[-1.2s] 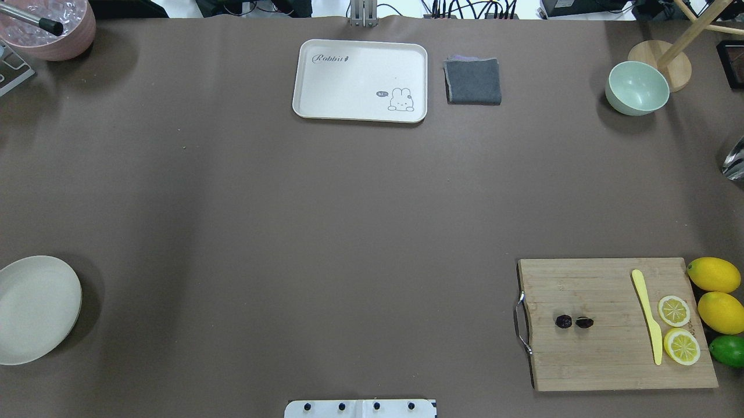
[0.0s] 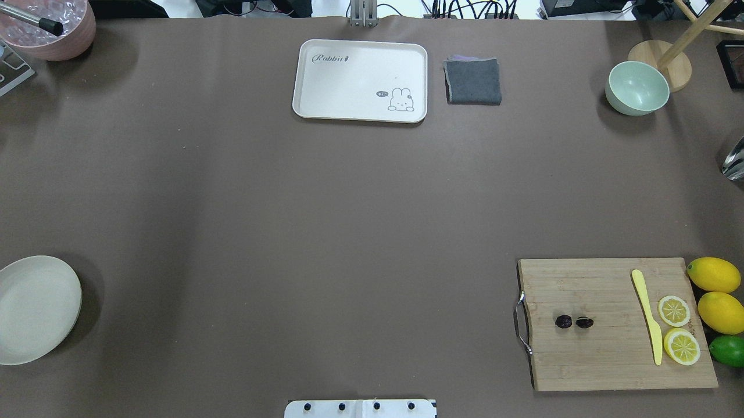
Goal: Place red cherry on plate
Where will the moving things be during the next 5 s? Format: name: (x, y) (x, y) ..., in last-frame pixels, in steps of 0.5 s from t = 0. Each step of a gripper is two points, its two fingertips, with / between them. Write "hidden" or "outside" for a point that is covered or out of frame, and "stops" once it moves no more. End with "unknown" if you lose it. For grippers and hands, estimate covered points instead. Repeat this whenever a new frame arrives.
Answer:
robot's left gripper: outside outside outside outside outside outside outside outside outside outside/(3, 284) (4, 280)/(11, 288)

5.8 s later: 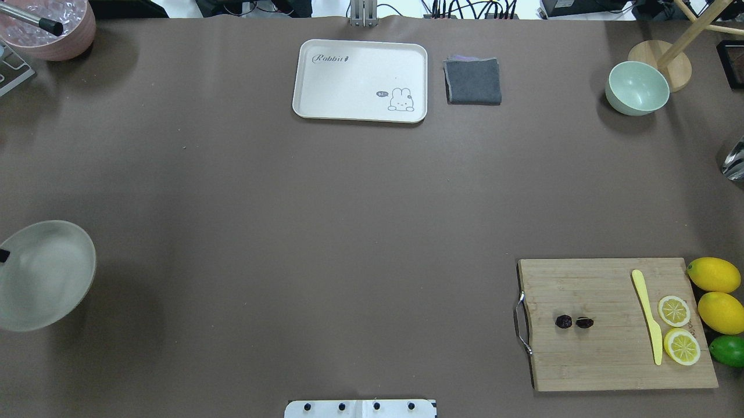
round cream plate: (41, 275) (99, 183) (214, 177) (321, 188) (360, 212) (365, 218) stops
robot's left gripper: (6, 261)/(7, 262) (57, 181)/(58, 181) (191, 158)/(193, 157) (293, 209)/(295, 209) (319, 222)/(321, 221) (320, 224)/(322, 224) (298, 211)/(329, 204) (248, 164)/(285, 163) (213, 144)/(250, 147) (203, 138)/(241, 142) (203, 138)/(240, 142)
robot's right gripper: outside outside outside outside outside outside outside (684, 174)/(730, 180) (603, 227)/(649, 234) (556, 282)/(601, 278) (570, 290)/(612, 286)

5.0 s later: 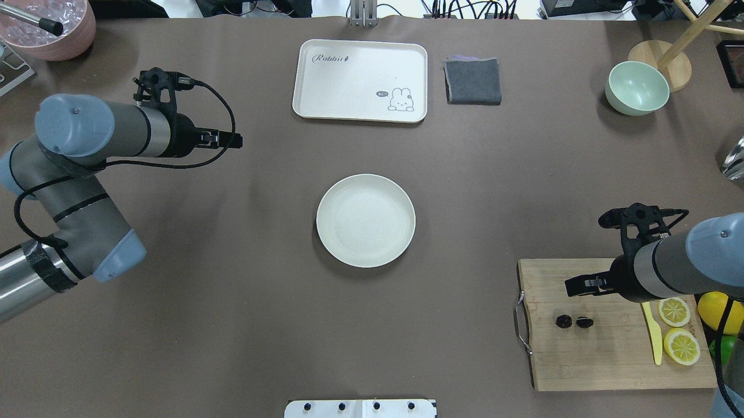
dark red cherry: (585, 322) (585, 322) (585, 322) (587, 323) (592, 325) (571, 313) (504, 281) (437, 249) (389, 224) (372, 229) (371, 231)
dark red cherry: (564, 322) (564, 322) (564, 322) (571, 327) (589, 339) (565, 327) (498, 295) (431, 263) (383, 237) (366, 243) (363, 246)
robot's left gripper: (203, 138)/(240, 142) (204, 138)/(241, 142) (205, 137)/(243, 141) (206, 137)/(243, 141) (204, 137)/(241, 141) (200, 133)/(237, 136) (162, 117)/(199, 119) (74, 111)/(112, 119) (11, 110)/(51, 121) (2, 110)/(42, 121) outside/(37, 128)
robot's right gripper: (570, 290)/(612, 286) (572, 297)/(609, 294) (571, 311)/(604, 307) (583, 317)/(605, 314) (591, 322)/(592, 322) (584, 311)/(585, 311) (512, 276)/(514, 276) (423, 237)/(425, 237) (385, 215)/(386, 214) (369, 221)/(371, 221) (356, 214)/(388, 215)

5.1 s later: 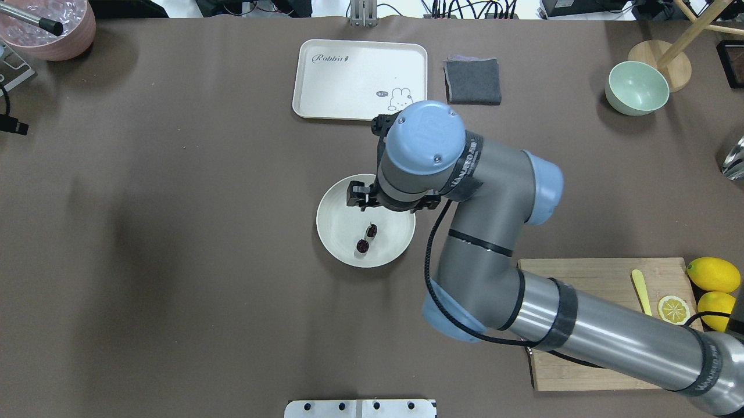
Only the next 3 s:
robot's left gripper: outside/(27, 130) outside outside outside outside stops
robot's right gripper: (365, 208)/(405, 209) (478, 187)/(527, 187) (616, 180)/(666, 174) outside outside outside outside

